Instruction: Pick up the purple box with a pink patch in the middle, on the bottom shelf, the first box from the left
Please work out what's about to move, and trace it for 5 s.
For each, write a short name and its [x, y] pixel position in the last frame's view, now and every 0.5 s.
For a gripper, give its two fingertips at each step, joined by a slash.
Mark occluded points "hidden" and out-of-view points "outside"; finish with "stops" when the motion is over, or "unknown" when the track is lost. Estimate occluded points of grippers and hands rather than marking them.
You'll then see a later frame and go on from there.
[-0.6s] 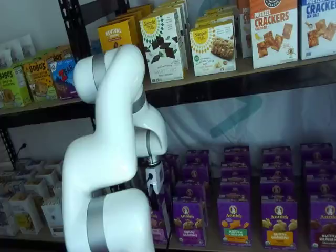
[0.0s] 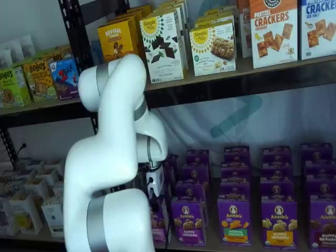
gripper: [156, 210]/[162, 194] [156, 209]/[161, 194] [155, 212]/[161, 197] [154, 216]/[160, 201] [155, 217]/[159, 204] [155, 216]/[159, 206] [155, 217]/[159, 206] [155, 217]/[159, 208] stops

